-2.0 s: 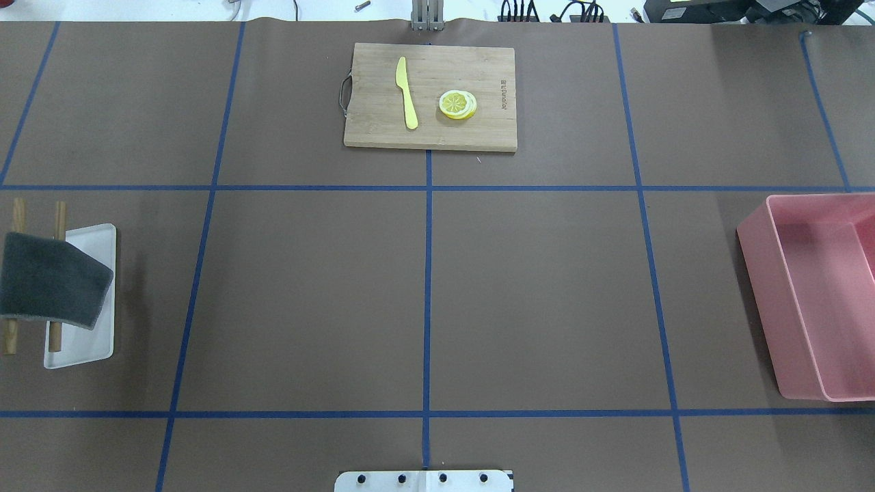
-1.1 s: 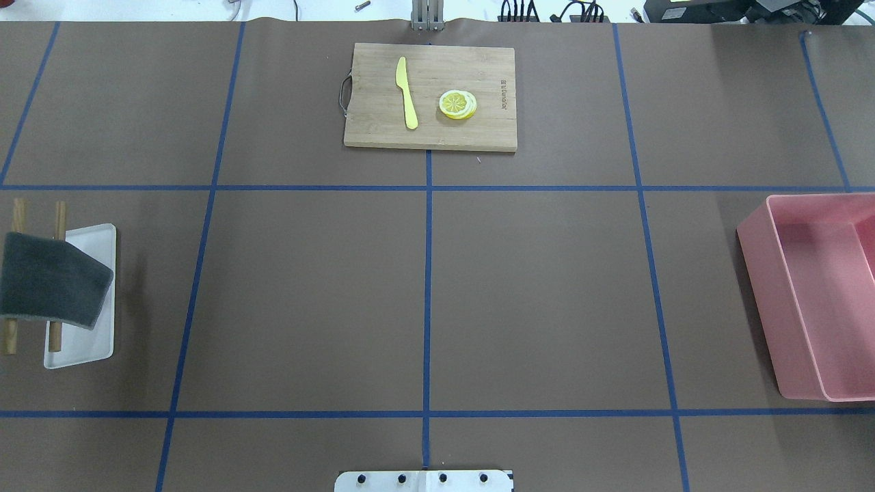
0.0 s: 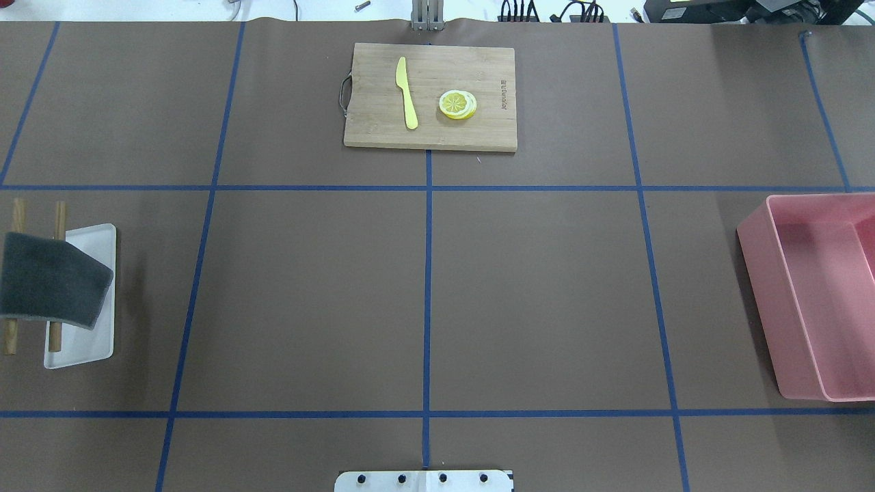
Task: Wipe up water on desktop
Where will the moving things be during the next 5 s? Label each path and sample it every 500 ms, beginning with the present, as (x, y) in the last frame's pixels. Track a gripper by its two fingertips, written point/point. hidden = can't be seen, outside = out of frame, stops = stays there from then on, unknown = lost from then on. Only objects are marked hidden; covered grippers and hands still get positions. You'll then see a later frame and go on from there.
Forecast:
dark grey cloth: (51, 280) (51, 280) (51, 280) (51, 280) (51, 280) (51, 280) (48, 281) (105, 235) (240, 167) (362, 151) (438, 154)
robot's left gripper: outside outside outside outside/(18, 256) outside/(24, 270) (4, 277)/(10, 276) (8, 274)/(12, 273) (67, 227)/(70, 226) (207, 138)/(209, 137) (359, 124)/(361, 122) (431, 125)/(433, 123)
robot's right gripper: outside outside outside outside outside outside outside (827, 186)/(873, 172) (715, 160)/(765, 142) (596, 170)/(646, 141) (490, 205)/(541, 168)

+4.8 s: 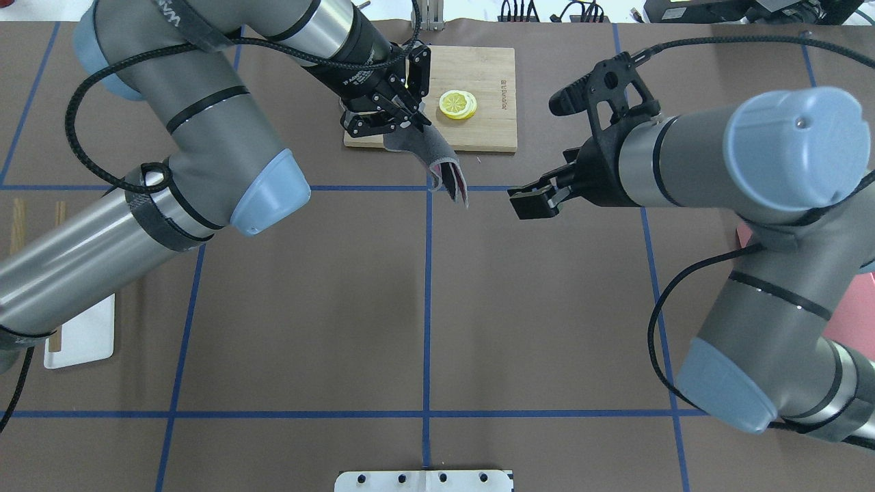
dark grey cloth: (432, 154) (449, 154) (456, 161) (454, 168) (459, 172) (464, 182) (466, 189) (463, 194) (458, 202) (455, 233) (460, 294)
robot's left gripper: (418, 126)/(420, 124) (442, 125)/(444, 123) (452, 134)/(454, 132) (445, 141)/(446, 139) (447, 139)/(449, 137) (459, 153)/(461, 151) (463, 160)/(465, 158) (463, 161)/(465, 159) (445, 149)/(455, 136) (341, 103)/(374, 50) (186, 86)/(220, 44)
robot's right gripper: (516, 194)/(566, 159) (447, 231)/(499, 191) (434, 237)/(488, 196) (456, 232)/(511, 191) (457, 229)/(513, 190) (447, 224)/(504, 188) (444, 216)/(489, 192) (455, 205)/(470, 197) (461, 207)/(464, 206) (459, 243)/(462, 242) (449, 307)/(452, 307)

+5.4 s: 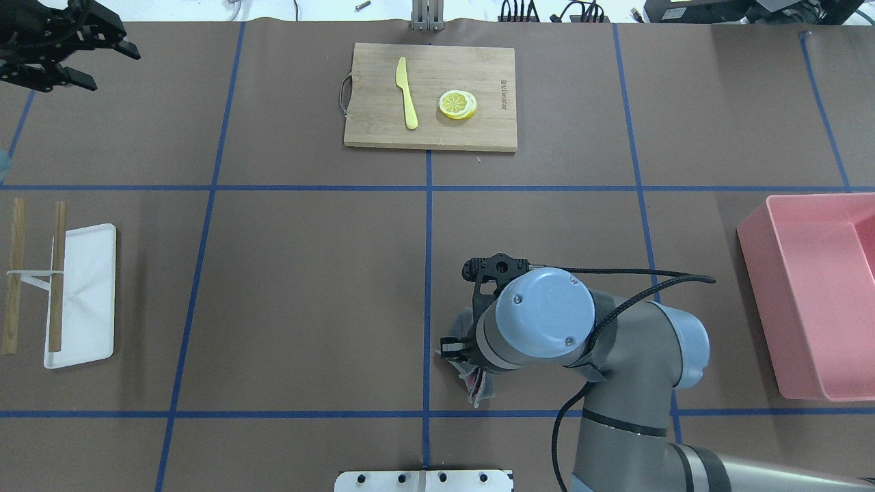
dark grey cloth: (472, 353) (486, 363) (501, 373) (471, 381) (512, 367) (599, 347) (506, 362) (494, 356) (570, 321) (682, 272) (831, 261)
robot's left gripper: (93, 83)/(133, 55) (39, 87)/(85, 69) outside/(15, 100) outside outside outside outside outside outside outside outside
robot's right gripper: (475, 356)/(478, 356) (616, 349)/(619, 348) (601, 369)/(603, 369) (440, 381)/(443, 381) (502, 362)/(505, 362) (611, 347)/(614, 347) (509, 361)/(511, 361) (452, 357)/(455, 357) (583, 328)/(586, 328) (686, 274)/(689, 274) (872, 267)/outside

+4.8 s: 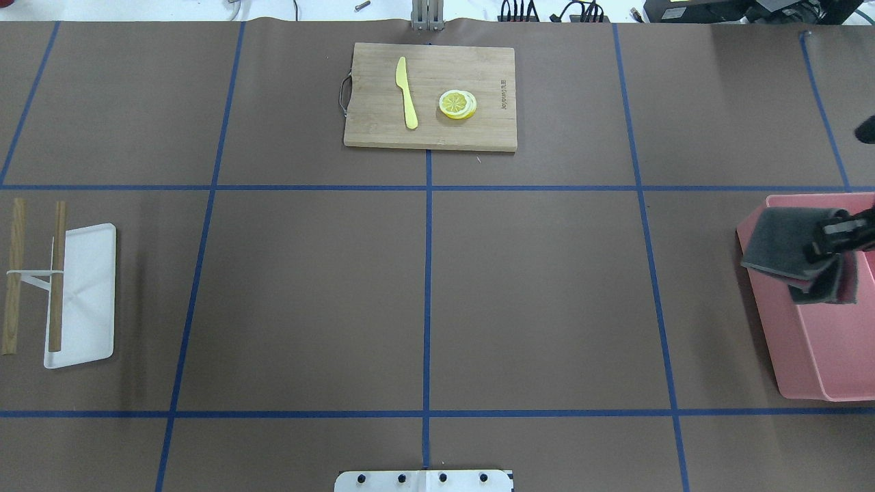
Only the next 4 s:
dark grey cloth: (801, 254) (872, 273) (872, 287) (855, 302) (844, 313) stops
robot's right gripper: (805, 259)/(808, 259) outside outside outside outside outside outside outside outside

